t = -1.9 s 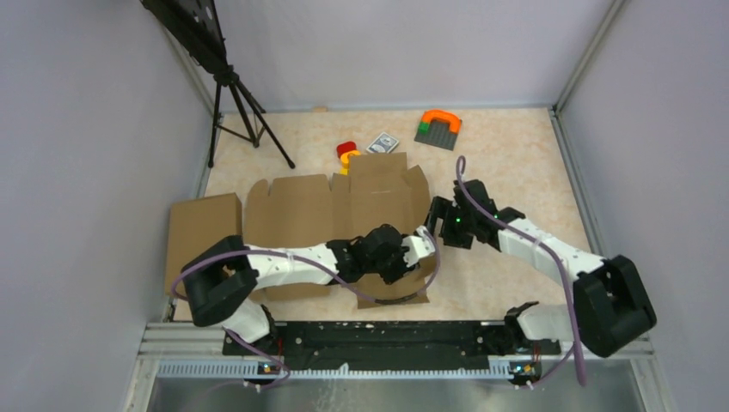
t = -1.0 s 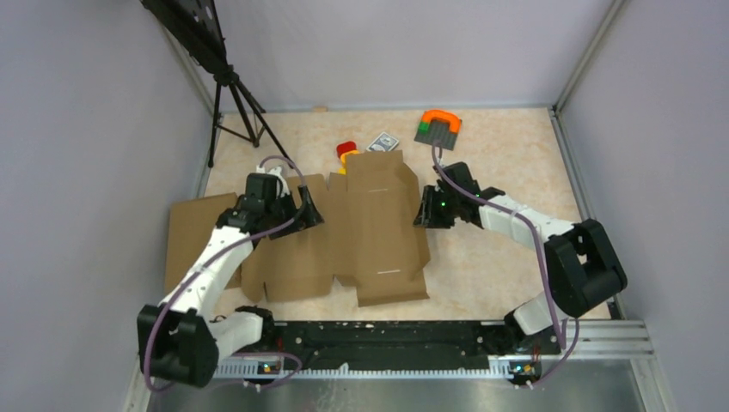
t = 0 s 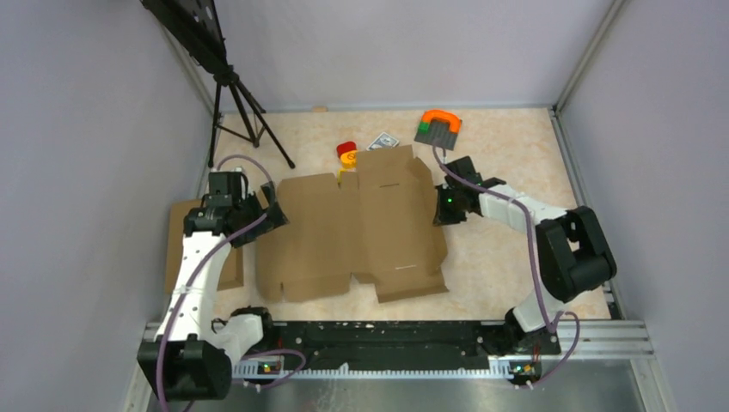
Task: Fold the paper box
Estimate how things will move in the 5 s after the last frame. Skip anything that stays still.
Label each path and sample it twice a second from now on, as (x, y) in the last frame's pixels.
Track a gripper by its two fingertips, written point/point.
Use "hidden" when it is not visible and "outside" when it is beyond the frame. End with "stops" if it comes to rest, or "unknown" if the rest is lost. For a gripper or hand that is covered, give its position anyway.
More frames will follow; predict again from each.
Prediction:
brown cardboard box blank: (353, 229) (358, 225) (364, 221) (369, 221) (368, 223) (361, 223) (362, 225) (357, 228) (353, 229) stops
robot's left gripper: (257, 236)/(286, 221) (263, 234)/(288, 217) (276, 236)/(292, 225) (294, 226)/(301, 219) (301, 229)/(305, 224) (295, 234)/(307, 224) (309, 236)/(321, 228) (264, 220)/(294, 210) (319, 169)/(342, 168) (343, 161)/(360, 161) (347, 169)/(362, 169)
robot's right gripper: (435, 223)/(436, 223) (445, 224)/(445, 224) (442, 223)/(442, 223) (441, 224)/(441, 224) (436, 228)/(439, 228) (431, 225)/(437, 225) (429, 230)/(435, 229) stops

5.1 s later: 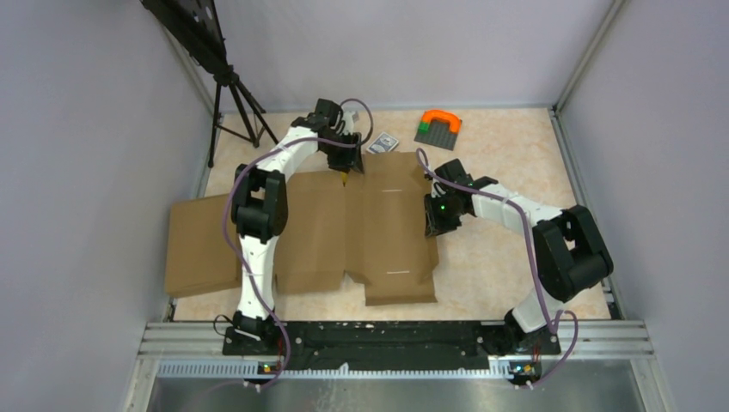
brown cardboard box blank: (351, 230) (351, 230) (347, 243) stops
robot's left gripper: (352, 172)/(363, 172) (365, 183)/(369, 182) (362, 204)/(367, 203) (363, 207)/(368, 206) (362, 216)/(367, 214) (357, 217)/(362, 215) (350, 226)/(356, 225) (359, 298)/(360, 298) (367, 314)/(367, 314) (371, 287)/(371, 287) (376, 313)/(376, 313)

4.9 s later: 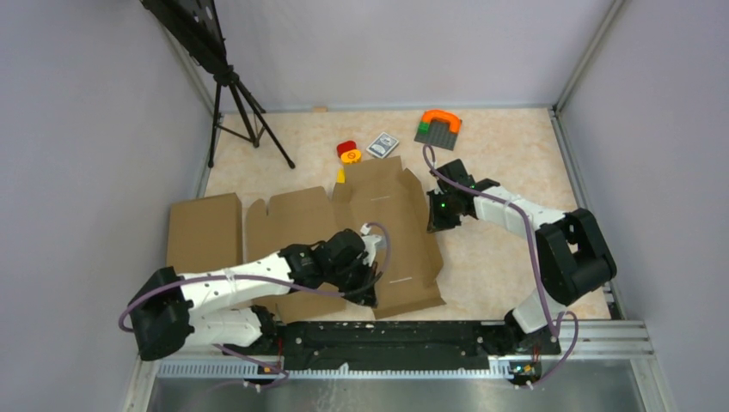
brown cardboard box blank: (346, 245) (346, 245) (346, 245) (346, 245) (344, 244) (345, 244) (357, 235) (366, 228) (365, 228) (372, 225) (378, 223)
robot's left gripper: (377, 306)/(377, 306) (368, 310)/(368, 310) (362, 290)/(362, 290) (363, 293)/(363, 293) (365, 291)/(365, 291) (361, 284)/(361, 284) (299, 241)/(320, 229) (262, 234)/(283, 213) (277, 236)/(293, 218) (299, 221)/(301, 219) (309, 220)/(309, 220)
robot's right gripper: (428, 230)/(429, 230) (428, 230)/(429, 230) (428, 230)/(428, 230) (428, 231)/(428, 231) (427, 231)/(428, 231) (428, 231)/(428, 231) (447, 228)/(447, 228) (452, 230)/(454, 230) (448, 233)/(450, 233) (445, 235)/(451, 236) (440, 236)/(453, 237)

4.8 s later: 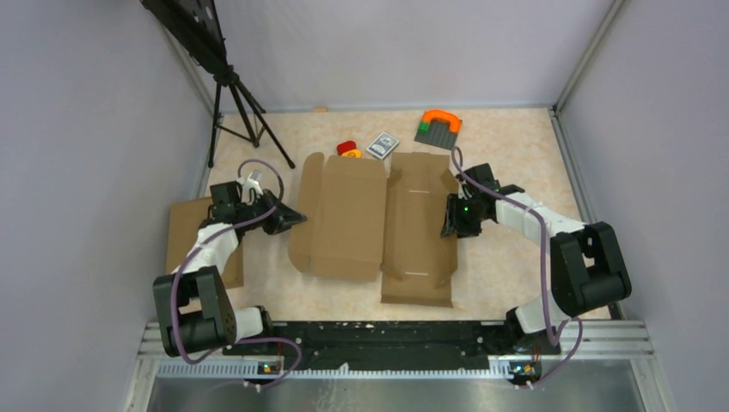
robot's right gripper: (442, 235)/(453, 236) (436, 220)/(462, 223) (431, 208)/(460, 213) (434, 240)/(465, 243) (456, 220)/(487, 229) (455, 178)/(483, 188) (458, 155)/(480, 164) (439, 158)/(452, 163) (436, 170)/(439, 171) (435, 166)/(442, 167) (421, 176)/(438, 174)

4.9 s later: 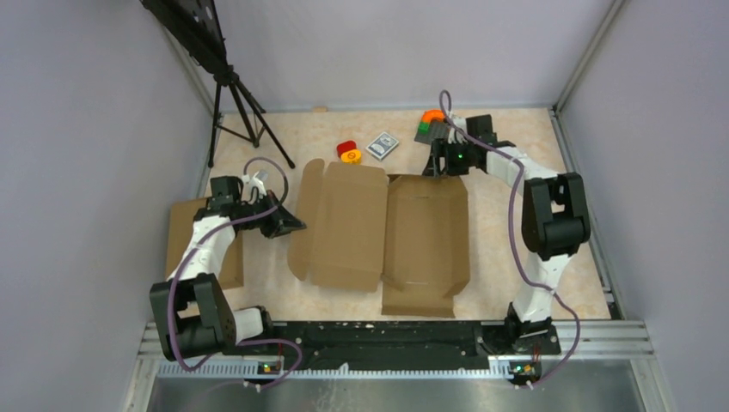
brown cardboard box blank: (379, 233) (385, 231) (384, 230) (383, 230) (382, 229) (381, 230) (382, 231) (383, 229) (386, 229) (390, 229) (395, 229)
robot's left gripper: (306, 225)/(306, 225) (305, 222)/(305, 222) (306, 221)/(306, 221) (302, 214)/(302, 214) (302, 215)/(302, 215) (309, 214)/(309, 214) (309, 213)/(309, 213) (309, 215)/(309, 215) (309, 213)/(309, 213) (315, 215)/(315, 215) (324, 214)/(324, 214)
robot's right gripper: (422, 175)/(439, 174) (409, 166)/(418, 159) (411, 169)/(430, 154) (418, 166)/(434, 154) (421, 174)/(424, 172) (427, 173)/(427, 173) (418, 176)/(420, 175) (414, 180)/(418, 177) (408, 193)/(420, 183) (409, 184)/(424, 174) (413, 184)/(429, 174)

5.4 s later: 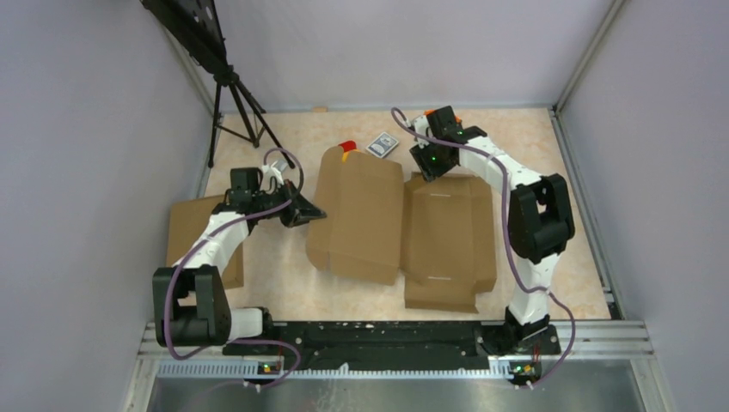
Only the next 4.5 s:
brown cardboard box blank: (400, 229) (394, 229) (385, 231) (375, 233) (373, 235) (351, 239) (359, 232) (368, 232) stops
robot's left gripper: (326, 214)/(326, 214) (326, 212)/(326, 212) (321, 219)/(328, 212) (284, 215)/(305, 200) (288, 221)/(303, 209) (275, 229)/(296, 215) (303, 225)/(309, 220) (311, 219)/(311, 219) stops
robot's right gripper: (425, 179)/(434, 173) (426, 172)/(426, 172) (424, 174)/(424, 174) (422, 175)/(422, 175) (414, 178)/(414, 178) (385, 177)/(385, 177) (381, 175)/(381, 175) (381, 176)/(384, 173) (379, 180)/(396, 164) (461, 191)/(483, 193)

